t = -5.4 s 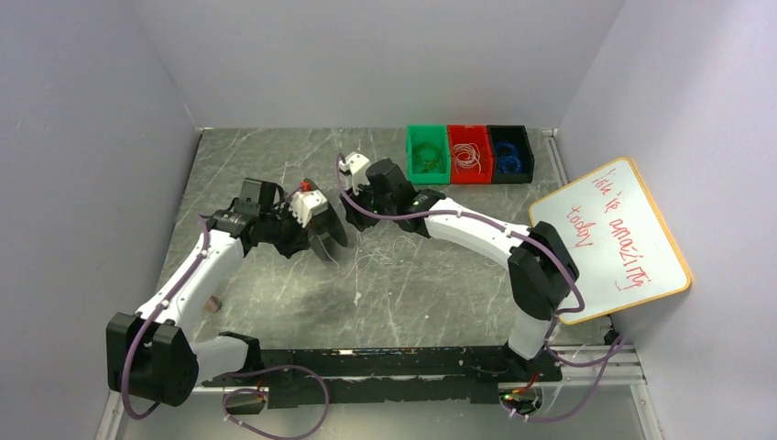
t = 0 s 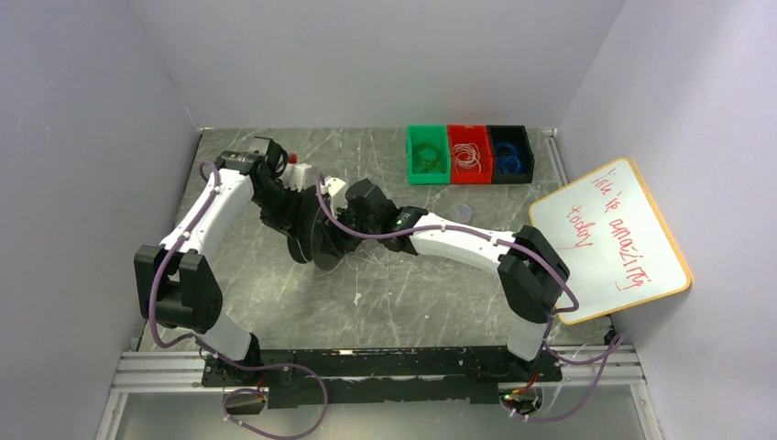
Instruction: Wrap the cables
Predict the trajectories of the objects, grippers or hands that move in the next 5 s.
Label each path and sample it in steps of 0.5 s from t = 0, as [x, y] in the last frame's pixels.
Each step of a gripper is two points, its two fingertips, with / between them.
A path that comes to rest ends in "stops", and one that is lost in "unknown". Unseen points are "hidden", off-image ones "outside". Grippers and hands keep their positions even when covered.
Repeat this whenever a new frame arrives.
black cable spool: [314, 228] [319, 230] [324, 232] [329, 233] [334, 235] [339, 236] [344, 238] [349, 240] [354, 241] [359, 243] [364, 244]
thin white cable: [370, 258] [373, 259] [376, 261] [379, 262] [382, 264] [384, 265] [387, 266] [390, 268] [393, 269] [396, 271] [398, 272]
robot's left gripper: [296, 238]/[297, 238] [298, 236]/[298, 236] [302, 230]/[302, 230] [320, 245]/[320, 246] [323, 245]/[323, 245] [317, 217]/[332, 242] [325, 221]/[338, 238] [334, 230]/[341, 238] [336, 231]/[343, 239] [334, 227]/[341, 236] [333, 226]/[342, 236]
robot's right gripper: [321, 249]/[330, 239] [326, 252]/[334, 239] [371, 217]/[374, 196] [377, 249]/[373, 226] [371, 254]/[371, 252] [382, 263]/[382, 263] [384, 255]/[384, 255] stops

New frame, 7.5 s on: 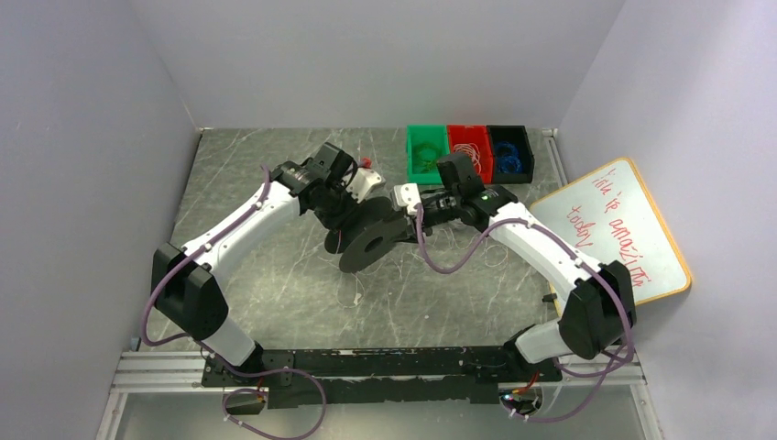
black cable spool: [365, 232] [368, 235] [371, 237] [374, 240] [377, 242] [379, 245] [382, 247] [384, 237] [369, 215] [357, 173] [356, 149]
thin white cable: [435, 252] [438, 251] [441, 251] [444, 251] [448, 251] [451, 250] [452, 251] [452, 248] [448, 245] [440, 240] [434, 236]
robot's left gripper: [342, 227]/[342, 227] [347, 234]/[347, 234] [349, 233]/[353, 238] [350, 238]/[356, 247] [354, 231]/[361, 241] [357, 231]/[363, 242] [364, 237]/[367, 243] [366, 237]/[366, 238] [350, 211]/[350, 211] [335, 174]/[336, 174] [338, 161]/[338, 161]
robot's right gripper: [387, 241]/[383, 224] [384, 240]/[381, 222] [384, 249]/[384, 249] [386, 251]/[386, 251] [391, 249]/[391, 249] [394, 249]/[394, 249] [396, 249]/[396, 249] [397, 245]/[395, 236] [404, 218]/[410, 185] [402, 221]/[408, 189] [380, 241]/[384, 210]

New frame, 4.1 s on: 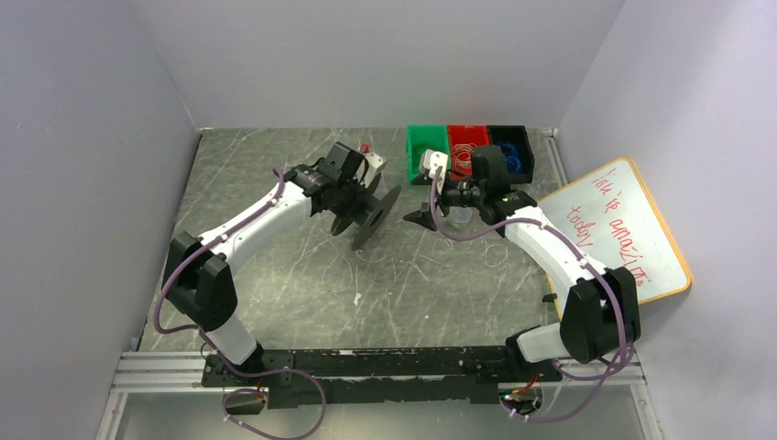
black cable spool: [365, 210] [355, 163] [356, 146] [357, 134] [352, 127] [338, 149] [331, 175] [332, 194] [324, 202] [324, 201] [321, 185]
thin white cable: [447, 244] [438, 239] [433, 235] [431, 231] [436, 228] [437, 215] [441, 196] [438, 189] [427, 193] [413, 216] [401, 240]
robot's left gripper: [349, 210]/[349, 210] [333, 168]/[334, 168] [337, 158]/[337, 158] [334, 145]/[334, 146] [331, 140]/[332, 140] [314, 156]/[314, 156] [306, 178]/[307, 179] [316, 205]/[317, 206] [307, 207]/[307, 207] [308, 206]/[308, 206] [307, 190]/[307, 190]
robot's right gripper: [404, 216]/[411, 184] [401, 225]/[407, 192] [377, 239]/[383, 209] [373, 234]/[385, 211] [376, 217]/[376, 217] [432, 169]/[432, 169] [471, 150]/[471, 150] [463, 115]/[463, 115] [410, 131]/[410, 131] [380, 153]/[380, 153] [353, 234]/[353, 234]

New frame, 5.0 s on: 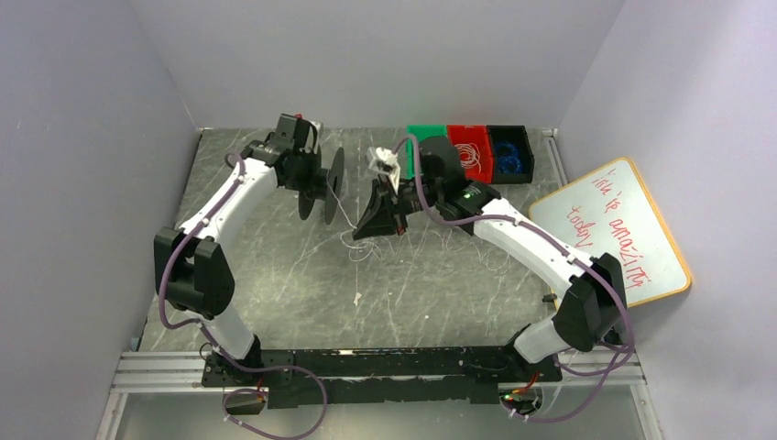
black cable spool: [321, 185] [321, 179] [315, 157] [308, 133] [313, 124] [316, 125] [315, 153] [320, 192] [331, 199] [339, 196] [336, 202]
thin white cable: [401, 241] [384, 248] [377, 249] [382, 244] [397, 240] [404, 235] [412, 228] [416, 229] [418, 232] [416, 236] [410, 241]
robot's left gripper: [306, 189]/[307, 189] [306, 186]/[306, 186] [300, 172]/[300, 171] [290, 148]/[290, 148] [295, 141]/[295, 140] [295, 139]/[295, 139] [289, 166]/[290, 166] [298, 208]/[299, 208] [305, 197]/[305, 198] [318, 196]/[319, 197] [312, 208]/[313, 208]
robot's right gripper: [352, 237]/[352, 237] [348, 272]/[348, 272] [350, 275]/[350, 275] [353, 261]/[353, 261] [355, 247]/[355, 247] [360, 232]/[360, 232] [383, 206]/[383, 206] [386, 193]/[386, 193] [384, 190]/[384, 190] [365, 194]/[365, 194] [350, 203]/[350, 203]

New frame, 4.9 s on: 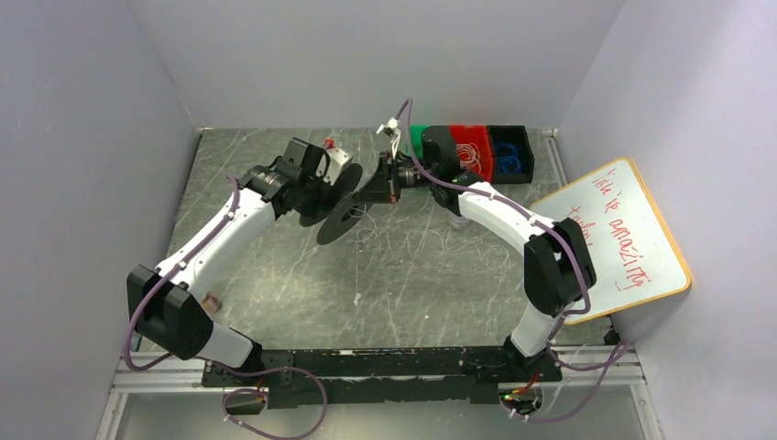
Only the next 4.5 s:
black cable spool: [336, 203] [332, 192] [328, 186] [312, 180] [297, 171] [290, 165] [297, 175] [312, 197] [323, 204] [333, 204]
thin white cable: [410, 239] [408, 253] [404, 259] [392, 263] [385, 262] [388, 257] [403, 256] [414, 254] [418, 251] [421, 249]
robot's left gripper: [313, 206]/[314, 207] [309, 201]/[310, 202] [306, 195]/[307, 195] [293, 190]/[294, 190] [274, 182]/[274, 181] [270, 173]/[270, 173] [274, 181]/[274, 181] [282, 198]/[283, 198] [293, 207]/[294, 207] [301, 210]/[302, 210]
robot's right gripper: [352, 202]/[352, 202] [336, 226]/[336, 226] [329, 231]/[329, 231] [324, 244]/[324, 244] [324, 249]/[324, 249] [328, 254]/[328, 254] [351, 234]/[351, 234] [366, 220]/[366, 220] [378, 207]/[378, 207] [381, 200]/[381, 200]

